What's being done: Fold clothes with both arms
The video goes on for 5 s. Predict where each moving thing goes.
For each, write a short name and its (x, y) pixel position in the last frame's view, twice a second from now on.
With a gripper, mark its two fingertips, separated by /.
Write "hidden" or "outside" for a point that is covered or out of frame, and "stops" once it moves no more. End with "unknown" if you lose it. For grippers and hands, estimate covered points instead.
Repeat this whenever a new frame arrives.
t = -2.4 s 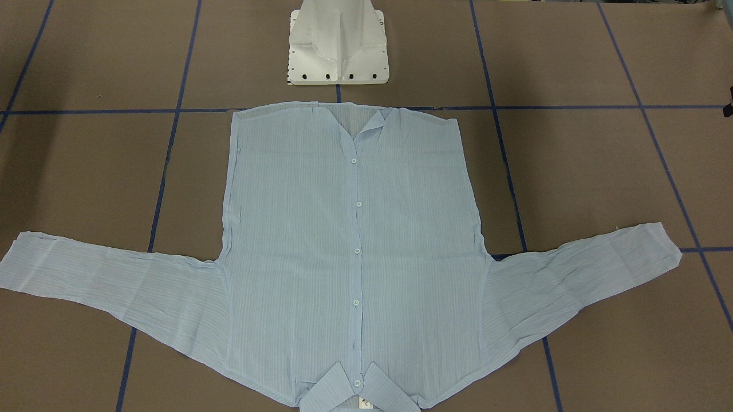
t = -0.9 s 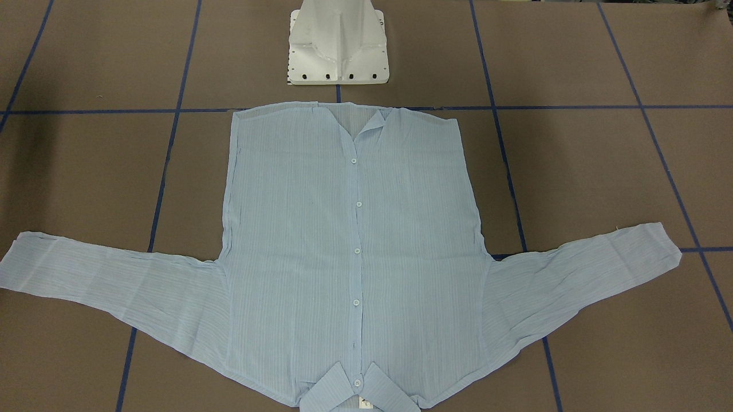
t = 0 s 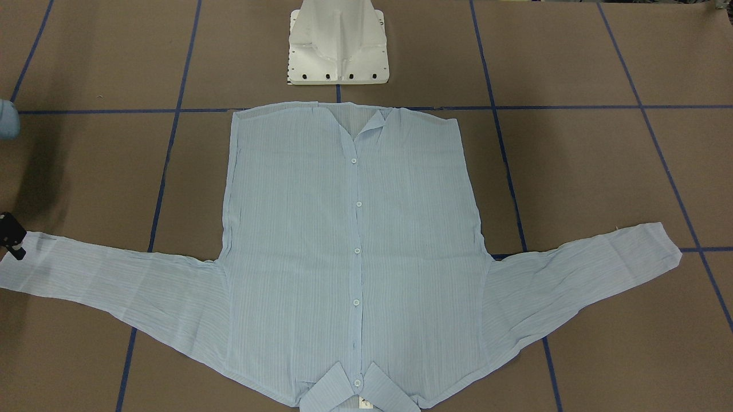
light blue button-up shirt: (349, 265) (349, 265) (349, 265) (350, 265) (357, 265) (366, 264) (374, 263) (380, 262) stops
robot's right gripper: (22, 257)/outside (20, 263)/outside (11, 266)/(10, 266) (17, 276)/(16, 276) (87, 297)/(87, 297) (250, 283)/(249, 283) (358, 252)/(358, 252) (397, 238)/(397, 238) (418, 229)/(418, 229) (430, 225)/(419, 229) (431, 228)/(392, 235)

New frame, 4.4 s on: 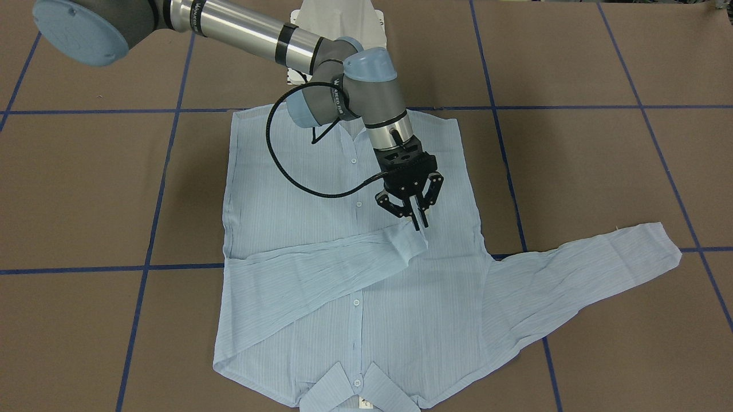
robot's left gripper: outside outside outside outside/(708, 191) (709, 213)/(680, 209) (677, 224)/(654, 222) (668, 233)/(645, 231) (665, 234)/(646, 233) (659, 232)/(649, 231) stops
robot's right gripper: (424, 227)/(420, 229) (437, 223)/(403, 230) (344, 263)/(294, 269) (173, 266)/(116, 278) (107, 257)/(50, 270) (99, 256)/(43, 269) stops

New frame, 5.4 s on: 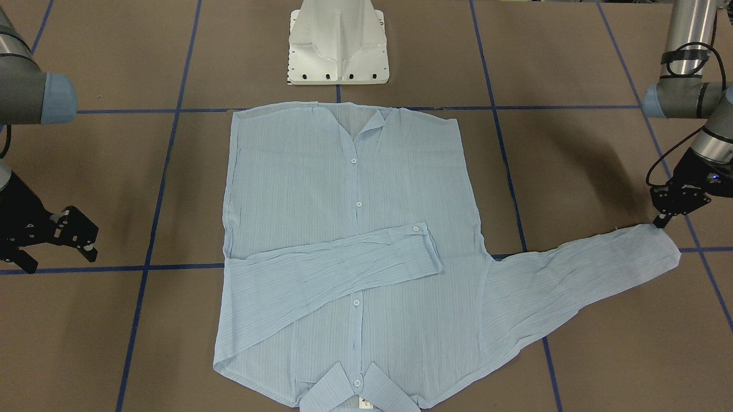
light blue button-up shirt: (381, 261) (379, 262) (374, 262) (362, 261) (358, 261) stops
robot's left gripper: (656, 227)/(656, 227) (642, 227)/(642, 227) (585, 233)/(585, 233) (425, 235)/(425, 234) (336, 235)/(336, 235) (306, 226)/(305, 226) (293, 224)/(284, 221) (325, 217)/(287, 204) (383, 186)/(344, 172) (463, 162)/(426, 152) (486, 145)/(452, 139)
robot's right gripper: (94, 258)/(39, 269) (94, 258)/(39, 269) (95, 258)/(39, 269) (95, 258)/(39, 269) (94, 257)/(39, 268) (93, 258)/(38, 268) (93, 258)/(38, 268) (120, 244)/(67, 255) (208, 188)/(163, 195) (242, 140)/(203, 144) (241, 136)/(203, 138)

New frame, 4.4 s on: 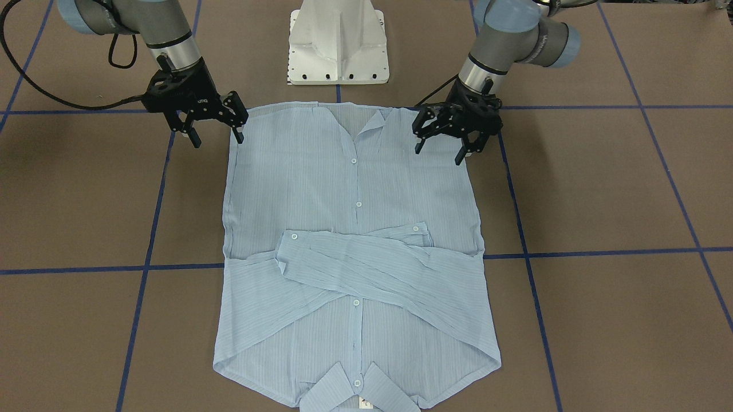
robot's left gripper: (451, 165)/(414, 154) (488, 148)/(453, 142) (473, 131)/(441, 127) (463, 127)/(441, 125) (455, 127)/(446, 126) (454, 127)/(446, 126) (450, 126)/(449, 126) (445, 127)/(445, 127) stops
robot's right gripper: (240, 145)/(200, 149) (241, 136)/(203, 138) (241, 136)/(203, 138) (241, 136)/(203, 138) (241, 137)/(203, 139) (243, 136)/(205, 138) (243, 135)/(205, 138) (241, 135)/(205, 137) (248, 131)/(220, 131) (248, 126)/(226, 127) (250, 121)/(231, 121)

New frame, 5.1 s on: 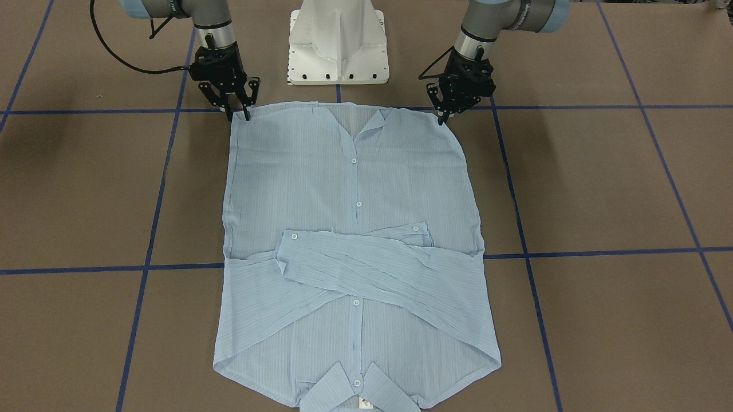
light blue button-up shirt: (355, 260) (355, 259) (348, 230) (338, 190) (341, 197) (344, 204) (347, 211) (348, 218) stops
robot's left gripper: (440, 125)/(440, 125) (439, 124)/(439, 124) (432, 84)/(432, 84) outside (447, 42)/(447, 42) (475, 102)/(475, 102) (472, 193)/(472, 193) (479, 250)/(479, 250) (478, 254)/(478, 254) (479, 247)/(466, 247) (495, 204)/(455, 199)
robot's right gripper: (250, 120)/(232, 120) (241, 113)/(241, 113) (228, 76)/(228, 76) (209, 12)/(209, 12) (206, 37)/(206, 37) (206, 91)/(205, 91) (220, 194)/(219, 194) (214, 240)/(214, 240) (221, 241)/(221, 241) (230, 240)/(216, 238) (228, 233)/(184, 231)

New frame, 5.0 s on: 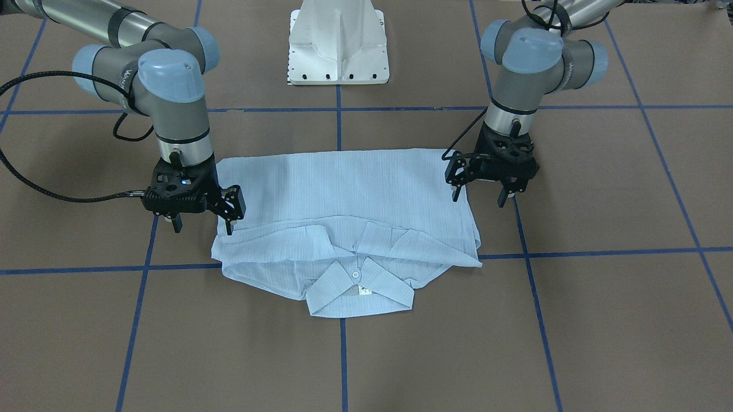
light blue button-up shirt: (348, 223) (348, 223) (348, 223) (348, 223) (361, 224) (375, 226) (417, 248) (439, 275) (443, 286) stops
robot's left gripper: (495, 207)/(455, 202) (462, 155)/(426, 150) (459, 155)/(424, 152) (455, 159)/(427, 157) (445, 159)/(445, 159) (503, 191)/(503, 191) (561, 281)/(561, 281) (557, 353)/(556, 353) (567, 340)/(533, 333) (577, 327)/(528, 317) (574, 324)/(525, 316)
robot's right gripper: (228, 234)/(185, 232) (226, 228)/(179, 228) (227, 228)/(180, 227) (227, 228)/(179, 227) (226, 228)/(179, 227) (228, 228)/(180, 227) (233, 226)/(186, 225) (240, 223)/(192, 223) (290, 222)/(246, 217) (339, 246)/(300, 234) (354, 264)/(321, 253)

